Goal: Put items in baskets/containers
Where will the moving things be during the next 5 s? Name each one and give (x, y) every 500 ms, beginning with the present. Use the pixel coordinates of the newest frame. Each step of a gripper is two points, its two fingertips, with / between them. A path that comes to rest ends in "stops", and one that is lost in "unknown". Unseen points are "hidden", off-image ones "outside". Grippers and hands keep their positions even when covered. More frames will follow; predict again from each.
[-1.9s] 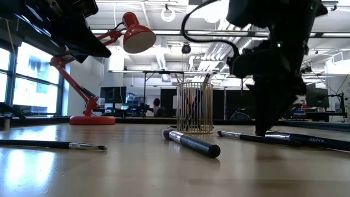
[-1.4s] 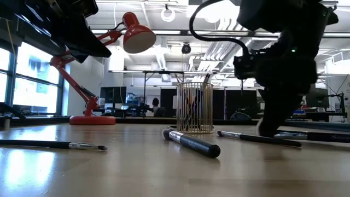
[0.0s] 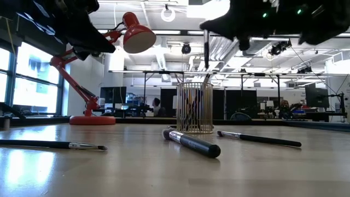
large black makeup brush: (206, 45) (194, 82) (192, 104) stops
robot's left gripper: (115, 48)/(115, 48) (115, 48)/(115, 48) (115, 48)/(115, 48) (115, 49)/(115, 49) (121, 45)/(121, 45) (140, 45)/(140, 45) (144, 40)/(144, 40) (108, 77)/(106, 75) (117, 90)/(112, 88) (113, 118)/(107, 117) (108, 160)/(101, 165)
robot's right gripper: (203, 25)/(203, 25) (187, 48)/(188, 49) (187, 47)/(189, 49) (221, 40)/(222, 42) (269, 71)/(269, 72) (307, 123)/(307, 123) (310, 130)/(310, 130) (309, 129)/(309, 129) (306, 128)/(306, 128) (304, 127)/(304, 127) (303, 127)/(303, 127)

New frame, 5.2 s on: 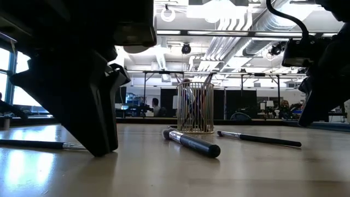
thin small-tipped makeup brush: (48, 144) (49, 144) (49, 144) (58, 125) (119, 81) (193, 33) (195, 54) (193, 72) (190, 91) (188, 100) (188, 100)
robot's left gripper: (105, 165)/(97, 170) (91, 165)/(82, 170) (85, 167)/(75, 172) (96, 148)/(96, 148) (169, 29)/(169, 29) (215, 1)/(215, 1) (200, 29)/(200, 29) (203, 52)/(203, 52) (203, 54)/(206, 50) (200, 47)/(205, 43) (193, 67)/(196, 65)
robot's right gripper: (302, 126)/(302, 126) (302, 126)/(302, 126) (300, 125)/(300, 125) (299, 125)/(299, 125) (296, 123)/(296, 123) (292, 121)/(292, 121) (291, 120)/(291, 120) stops

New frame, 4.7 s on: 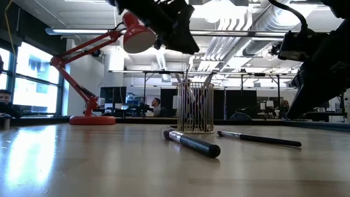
robot's left gripper: (194, 52)/(198, 50) (192, 82)/(194, 80) (205, 92)/(207, 91) (203, 108)/(205, 108) (211, 55)/(212, 54) (172, 31)/(172, 31) (129, 23)/(129, 23) stops
robot's right gripper: (289, 119)/(289, 119) (289, 118)/(289, 118) (289, 118)/(289, 118) (289, 119)/(289, 119) (289, 119)/(289, 119) (285, 121)/(285, 121) (260, 121)/(261, 121) (239, 119)/(240, 120) (217, 135)/(218, 134) (215, 134)/(215, 134) (221, 138)/(221, 138)

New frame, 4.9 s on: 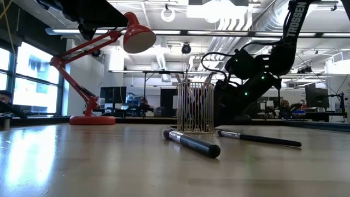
medium black makeup brush: hidden hidden hidden (196, 127) (198, 127) (216, 107) (229, 68) (221, 61) (204, 74) (201, 84) (199, 94)
robot's left gripper: (128, 21)/(128, 21) (127, 23)/(127, 23) (127, 22)/(127, 22) (127, 22)/(127, 22) (127, 22)/(127, 22) (128, 19)/(128, 19) (127, 18)/(127, 18) (127, 17)/(127, 17) (125, 16)/(125, 16) stops
robot's right gripper: (220, 139)/(221, 139) (223, 136)/(224, 135) (217, 131)/(219, 130) (212, 136)/(213, 135) (220, 138)/(220, 137) (233, 111)/(233, 111) (252, 68)/(252, 68) (247, 52)/(247, 52) (226, 59)/(226, 59) (213, 60)/(212, 60) (233, 41)/(232, 41)

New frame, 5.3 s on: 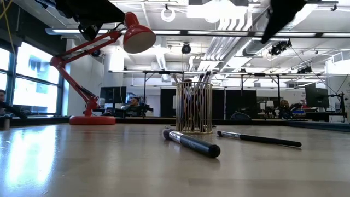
slim black makeup brush: (171, 128) (171, 128) (171, 128) (171, 128) (171, 128) (171, 128) (170, 128) (160, 128) (135, 117) (142, 70) (163, 66)
robot's left gripper: (124, 15)/(124, 15) (137, 42)/(137, 42) (156, 78)/(156, 78) (155, 101)/(160, 98) (163, 116)/(169, 113) (163, 128)/(169, 126) (162, 132)/(165, 131) (159, 134)/(159, 134) (150, 113)/(150, 113) (156, 55)/(156, 55) (179, 19)/(179, 19)
robot's right gripper: (263, 42)/(263, 45) (268, 77)/(267, 81) (270, 90)/(269, 93) (270, 90)/(269, 92) (270, 90)/(270, 92) (271, 90)/(271, 92) (271, 90)/(270, 92) (272, 90)/(271, 91) (273, 90)/(272, 92) (272, 93)/(272, 95) (272, 94)/(272, 96)

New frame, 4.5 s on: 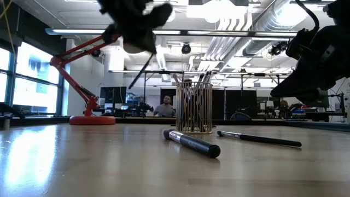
slim black makeup brush: (142, 70) (163, 66) (183, 63) (197, 67) (199, 89) (200, 99) stops
robot's left gripper: (156, 55)/(156, 55) (179, 19)/(179, 19) (196, 18)/(196, 18) (206, 42)/(206, 42) (207, 53)/(207, 53) (202, 47)/(208, 44) (170, 27)/(176, 23) (135, 49)/(135, 48) (124, 53)/(124, 53) (123, 56)/(123, 56) (123, 56)/(123, 56)
robot's right gripper: (272, 93)/(272, 95) (272, 94)/(272, 96) (273, 95)/(272, 96) (273, 95)/(272, 96) (272, 95)/(272, 96) (273, 95)/(272, 97) (275, 97)/(274, 99) (275, 96)/(274, 98) (247, 56)/(247, 57) (238, 91)/(238, 92) (220, 116)/(225, 117)

